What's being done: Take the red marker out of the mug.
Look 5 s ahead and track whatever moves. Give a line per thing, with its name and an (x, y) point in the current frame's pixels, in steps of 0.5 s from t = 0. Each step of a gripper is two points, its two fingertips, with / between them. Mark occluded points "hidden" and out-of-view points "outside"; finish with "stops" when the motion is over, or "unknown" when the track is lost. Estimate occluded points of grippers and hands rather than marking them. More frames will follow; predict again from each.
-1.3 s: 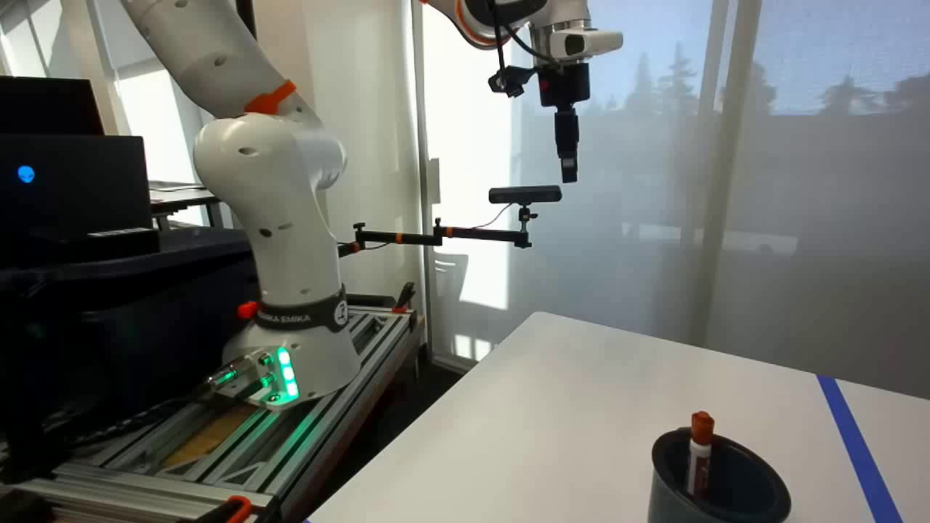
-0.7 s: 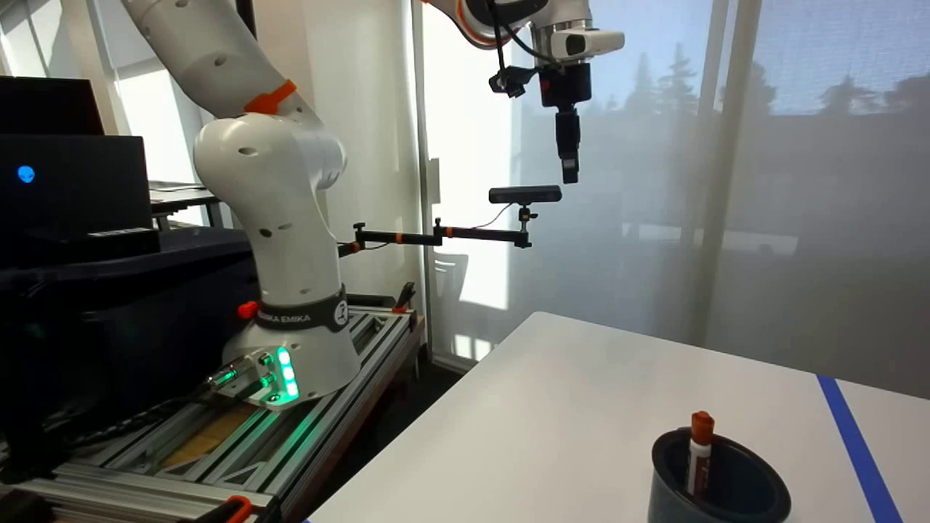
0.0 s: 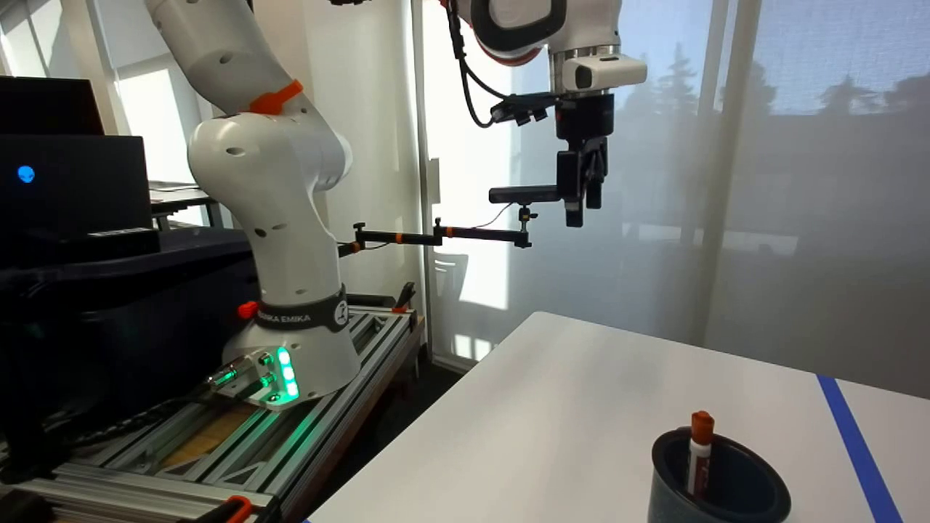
red marker: (699, 469) (699, 469) (699, 469) (699, 469) (699, 469) (699, 469) (699, 469) (703, 468) (706, 465) (708, 431) (717, 364)
gripper: (576, 227)/(593, 211) (581, 284)/(614, 263) (586, 328)/(633, 310) (594, 355)/(652, 339) (618, 388)/(682, 371) (653, 424)/(719, 403) (674, 458)/(732, 438) (707, 464)/(742, 451) (719, 461)/(734, 455) (724, 440)/(738, 434) (724, 353)/(737, 348)

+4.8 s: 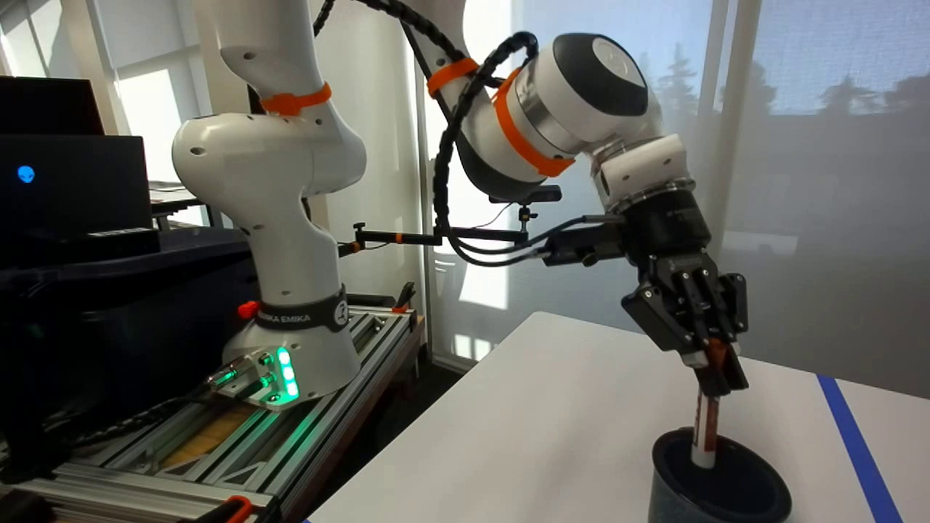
red marker: (709, 404) (725, 310) (676, 296) (659, 318) (642, 339) (632, 361) (639, 379) (646, 387) (650, 399) (654, 410) (654, 410)
gripper: (723, 395)/(737, 390) (745, 300)/(754, 294) (685, 296)/(692, 289) (638, 276)/(645, 269) (631, 334)/(641, 328) (640, 376)/(649, 371) (650, 392)/(657, 386) (668, 413)/(673, 406) (683, 414)/(691, 393) (679, 374)/(696, 345) (638, 306)/(662, 289)

